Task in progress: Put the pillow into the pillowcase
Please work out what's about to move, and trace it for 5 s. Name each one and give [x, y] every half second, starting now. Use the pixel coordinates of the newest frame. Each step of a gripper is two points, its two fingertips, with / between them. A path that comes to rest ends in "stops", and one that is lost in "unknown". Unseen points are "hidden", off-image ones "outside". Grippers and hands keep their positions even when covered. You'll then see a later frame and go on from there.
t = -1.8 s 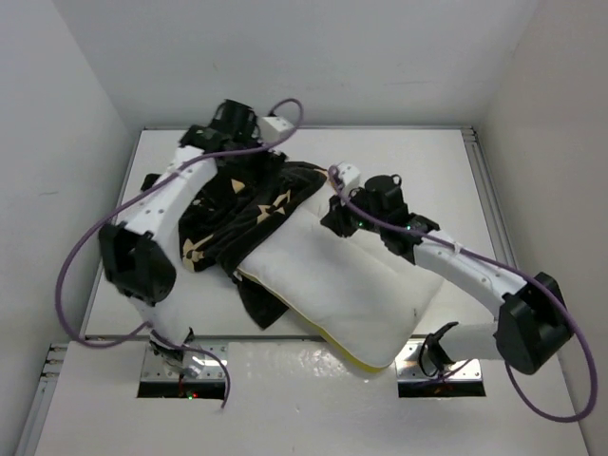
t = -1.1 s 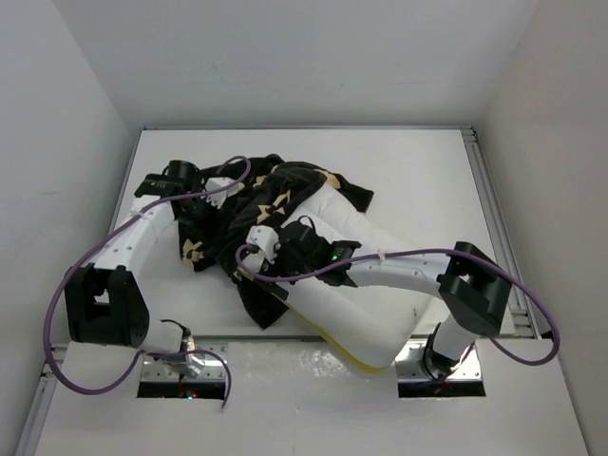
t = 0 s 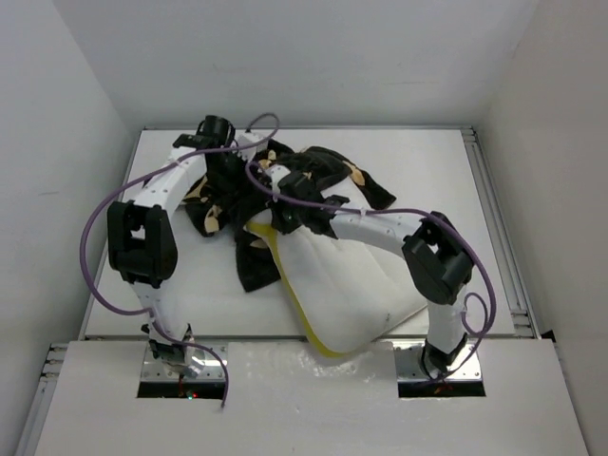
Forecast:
white pillow with yellow edge: [336, 264] [334, 261] [333, 260] [333, 260] [333, 255] [335, 248] [332, 262] [333, 262] [332, 262] [328, 264] [324, 265]
black pillowcase with beige flowers: [263, 193] [265, 186] [265, 185] [265, 185] [265, 181] [265, 177] [258, 186] [256, 190] stops
robot's left gripper: [242, 190]/[250, 196] [236, 189]/[240, 191] [230, 216]/[246, 233] [239, 214]/[241, 215] [253, 216]/[254, 217] [275, 218]/[275, 219] [255, 228]/[255, 229] [257, 238]/[261, 264] [303, 166]/[320, 191] [314, 179]/[315, 180] [331, 176]/[331, 178]
robot's right gripper: [274, 225]/[274, 224] [271, 216]/[271, 216] [271, 216]/[271, 216] [271, 216]/[271, 216] [269, 203]/[270, 203] [277, 180]/[277, 180] [288, 226]/[313, 218] [352, 210]/[378, 212] [343, 210]/[368, 213] [335, 224]/[344, 224] [328, 215]/[328, 215]

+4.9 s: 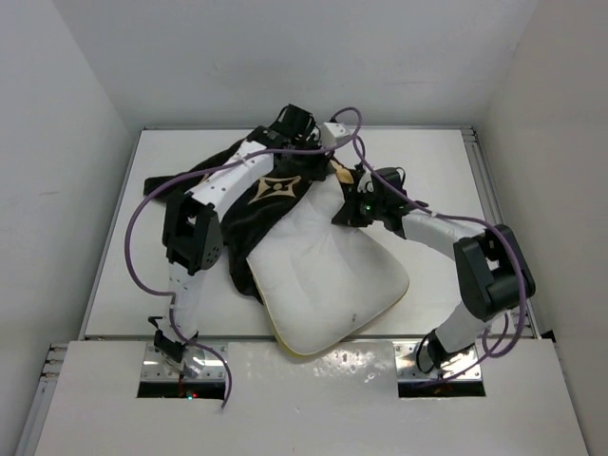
robot's left gripper: [326, 178]/[327, 180] [336, 180]/[337, 182] [335, 189]/[335, 191] [332, 193]/[332, 195] [327, 194]/[328, 196] [326, 196]/[327, 198] stops
robot's right gripper: [333, 220]/[333, 220] [322, 203]/[323, 203] [335, 207]/[335, 207] [342, 213]/[343, 213] [345, 224]/[372, 231] [369, 234]/[397, 244] [370, 240]/[398, 249] [370, 242]/[398, 250] [366, 242]/[394, 249] [358, 238]/[385, 244] [345, 233]/[353, 233]

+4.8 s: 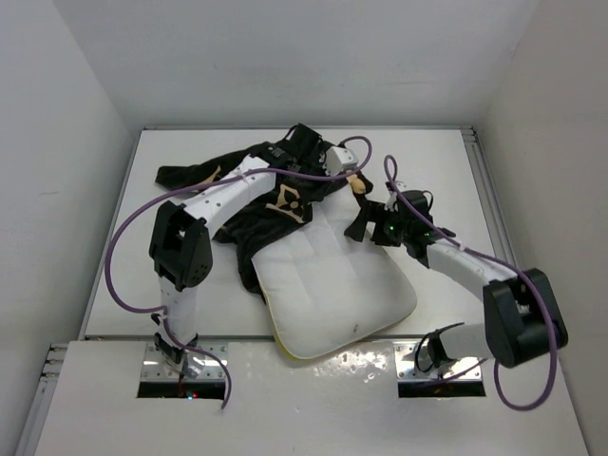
white pillow with yellow edge: [330, 269] [326, 269] [323, 271] [333, 266] [343, 261] [345, 261] [345, 261] [345, 261] [348, 261] [354, 255] [357, 247]
black pillowcase with beige flowers: [265, 196] [263, 197] [264, 193] [268, 194] [273, 195] [273, 195] [273, 195] [273, 195] [273, 194] [275, 190] [275, 184]
robot's left gripper: [323, 199]/[324, 200] [322, 196]/[323, 197] [339, 181]/[340, 183] [336, 209]/[336, 214] [319, 184]/[329, 217] [256, 255]/[256, 257] [242, 263]/[237, 275] [274, 269]/[261, 287] [286, 269]/[273, 288] [286, 266]/[285, 268] [302, 218]/[302, 220]
robot's right gripper: [345, 232]/[370, 236] [344, 227]/[345, 227] [332, 221]/[333, 221] [351, 211]/[351, 211] [356, 210]/[367, 211] [382, 190]/[385, 190] [375, 210]/[386, 213] [374, 213]/[388, 218] [379, 217]/[393, 222] [386, 222]/[406, 229] [388, 217]/[410, 211]

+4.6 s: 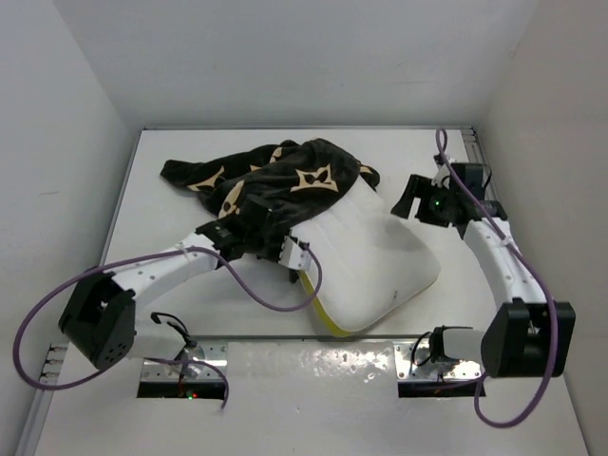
white pillow with yellow edge: [357, 251] [356, 245] [356, 240] [341, 219] [342, 226] [343, 233] [339, 236] [321, 254] [332, 257] [346, 263] [348, 268]
black pillowcase with beige flowers: [275, 186] [274, 184] [273, 181] [257, 177] [252, 186] [249, 193] [248, 194] [250, 193] [269, 191] [283, 193] [287, 198]
robot's left gripper: [291, 245]/[291, 247] [304, 216]/[304, 219] [304, 230]/[304, 232] [296, 243]/[294, 252] [290, 204]/[292, 208] [305, 151]/[323, 170] [304, 170]/[313, 178] [335, 179]/[335, 181] [350, 194]/[349, 196] [355, 208]/[355, 213] [304, 200]/[306, 215]
robot's right gripper: [393, 211]/[418, 217] [370, 243]/[390, 231] [332, 250]/[333, 249] [323, 217]/[324, 217] [333, 217]/[334, 216] [349, 163]/[374, 166] [334, 188]/[348, 187] [337, 212]/[337, 212] [349, 188]/[349, 188] [362, 189]/[376, 197] [397, 196]/[398, 197]

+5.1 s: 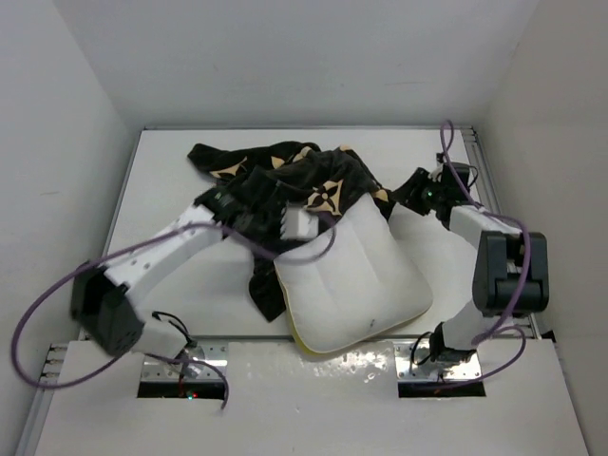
white pillow with yellow edge: [348, 268] [349, 268] [348, 271] [346, 275] [347, 277] [344, 228] [323, 134] [320, 90] [321, 88] [318, 104] [316, 118]
black pillowcase with beige flowers: [288, 199] [288, 199] [288, 202] [289, 205] [292, 203] [313, 173] [313, 149] [316, 146] [316, 145] [309, 144] [307, 136]
robot's left gripper: [276, 229]/[276, 234] [282, 261]/[264, 284] [275, 278]/[251, 297] [268, 302]/[240, 318] [281, 298]/[266, 306] [286, 223]/[285, 225] [226, 126]/[227, 128] [198, 50]/[199, 52] outside/[169, 3] outside outside
robot's right gripper: [390, 196]/[399, 201] [373, 207]/[387, 216] [376, 222]/[376, 222] [380, 221]/[380, 221] [381, 225]/[382, 226] [391, 201]/[392, 201] [399, 148]/[399, 149] [426, 83]/[427, 84] [457, 50]/[457, 51] [458, 46]/[459, 46] [468, 21]/[468, 21]

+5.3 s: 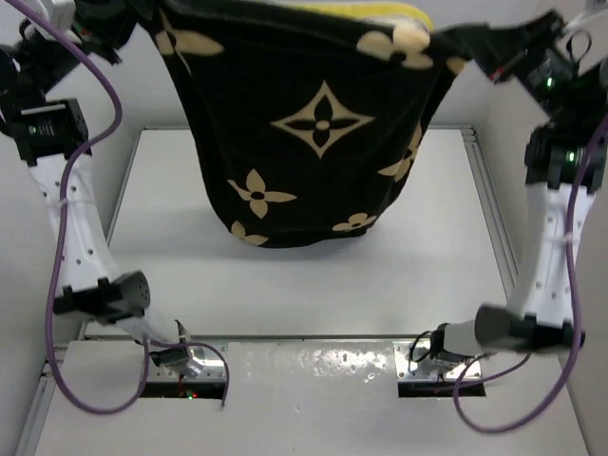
white pillow with yellow edge: [310, 116] [310, 140] [306, 122] [305, 118] [301, 128] [296, 138] [298, 142] [298, 143] [278, 109] [250, 135] [237, 180]
black pillowcase with beige flowers: [303, 121] [304, 136] [305, 119] [304, 114] [299, 120] [296, 133] [298, 138] [298, 139] [278, 101] [249, 125] [236, 168]
robot's left gripper: outside outside outside outside [140, 19]/[142, 20] [169, 53]/[171, 55] [175, 61]/[199, 94] [188, 70]/[190, 72] outside outside outside
robot's right gripper: [464, 29]/[465, 29] [467, 41]/[467, 41] [464, 53]/[464, 53] [479, 29]/[479, 29] [420, 65]/[420, 66] [404, 64]/[404, 64] [401, 67]/[401, 67] [398, 73]/[398, 73] outside [486, 40]/[487, 40] [421, 30]/[421, 30]

